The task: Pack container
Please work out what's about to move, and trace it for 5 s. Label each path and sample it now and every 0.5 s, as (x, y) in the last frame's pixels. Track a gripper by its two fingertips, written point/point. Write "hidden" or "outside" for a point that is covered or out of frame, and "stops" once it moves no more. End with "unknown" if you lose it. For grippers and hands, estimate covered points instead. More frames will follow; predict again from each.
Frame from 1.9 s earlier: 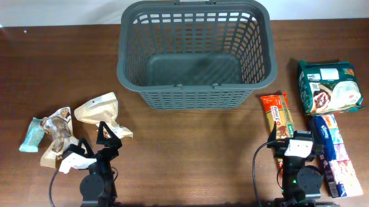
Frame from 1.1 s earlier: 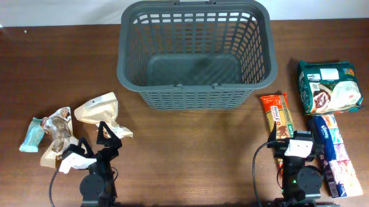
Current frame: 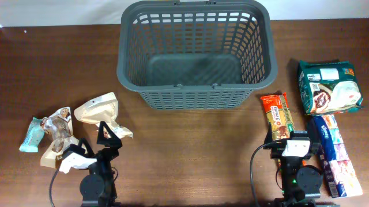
robot's left gripper: (85, 137)/(102, 123) (87, 129)/(112, 120) (75, 94)/(109, 87) (77, 98)/(114, 93) (70, 102)/(108, 98) (71, 100)/(110, 98) (71, 100)/(110, 97) (75, 96)/(113, 94) (75, 95)/(112, 94) stops
robot's right gripper: (272, 124)/(305, 124) (268, 120)/(302, 117) (284, 129)/(325, 121) (298, 153)/(343, 148) (292, 128)/(332, 128) (278, 121)/(311, 117) (275, 113)/(305, 113) (265, 122)/(291, 120) (265, 131)/(290, 127) stops

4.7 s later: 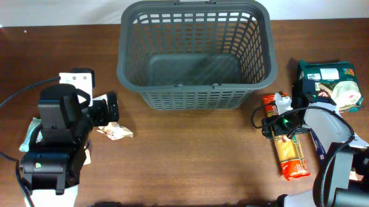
orange spaghetti packet: (286, 136) (287, 134) (288, 132) (287, 131) (287, 127) (285, 125) (286, 115) (303, 76) (303, 21) (209, 37) (194, 41)
robot's left gripper: (75, 94)/(112, 94) (77, 92)/(114, 91) (77, 92)/(114, 91) (77, 92)/(114, 91) (77, 92)/(114, 91) (77, 91)/(114, 90) (76, 88)/(113, 87) stops
robot's right gripper: (264, 134)/(289, 129) (266, 130)/(291, 126) (277, 128)/(287, 127) (273, 129)/(287, 126) (276, 124)/(284, 124) (279, 121)/(281, 121) (279, 116)/(281, 116) (302, 78)/(302, 78) outside (207, 34)/(207, 34) (196, 46)/(196, 46)

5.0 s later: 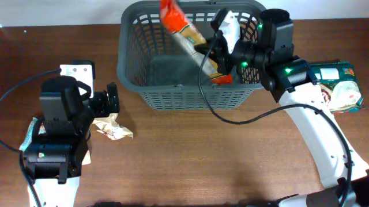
orange spaghetti packet: (194, 41) (191, 72) (189, 96) stops
robot's left gripper: (76, 86)/(113, 85) (76, 86)/(113, 85) (75, 85)/(113, 85) (75, 85)/(112, 86) (75, 87)/(113, 87) (75, 87)/(113, 88) (76, 90)/(113, 93) (75, 93)/(112, 95) (77, 93)/(113, 95) (78, 93)/(113, 95) (78, 96)/(114, 98)
robot's right gripper: (196, 46)/(196, 46) (186, 76)/(193, 45) (228, 35)/(249, 22) (318, 92)/(351, 106) (336, 117)/outside (307, 149)/(340, 152) (309, 153)/(340, 149) (327, 152)/(360, 151) (329, 141)/(362, 144) (323, 148)/(355, 145) (317, 151)/(347, 144)

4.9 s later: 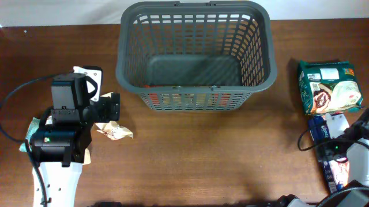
blue Kleenex tissue multipack: (333, 154) (332, 153) (327, 154) (347, 103) (364, 49) (262, 10) (213, 27) (199, 49) (174, 53) (183, 70) (183, 71)
robot's right gripper: (320, 151)/(349, 144) (311, 148)/(339, 142) (310, 145)/(323, 143) (312, 133)/(317, 132) outside outside (195, 18)/(198, 13) (187, 14)/outside outside (313, 45)/(328, 58) (333, 91)/(361, 103)

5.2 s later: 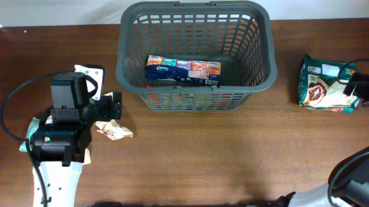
green coffee bag: (329, 84) (329, 84) (329, 84) (329, 84) (329, 84) (330, 84) (330, 85) (330, 85) (328, 85) (326, 83) (322, 79)
robot's right gripper: (349, 89)/outside (332, 84)/(362, 91) (298, 76)/(327, 77) (299, 84)/(326, 87) (297, 86)/(324, 89) (295, 91)/(322, 93) (311, 92)/(312, 92) (311, 92)/(311, 92) (310, 92)/(310, 92) (314, 85)/(314, 85) (316, 83)/(316, 83)

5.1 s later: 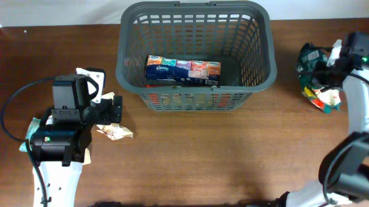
green coffee bag: (322, 78) (328, 62) (320, 60) (265, 106) (264, 112) stops
robot's left gripper: (82, 98)/(117, 100) (82, 98)/(117, 100) (83, 98)/(118, 100) (83, 98)/(118, 100) (87, 97)/(121, 100) (87, 97)/(121, 101) (90, 97)/(123, 100) stops
robot's right gripper: (319, 79)/(320, 79) (327, 72)/(327, 72) (348, 27)/(348, 27) outside (269, 4)/(269, 4) (362, 31)/outside (343, 85)/outside (292, 101)/(311, 115) (281, 111)/(299, 123) (277, 102)/(292, 113) (277, 95)/(288, 106)

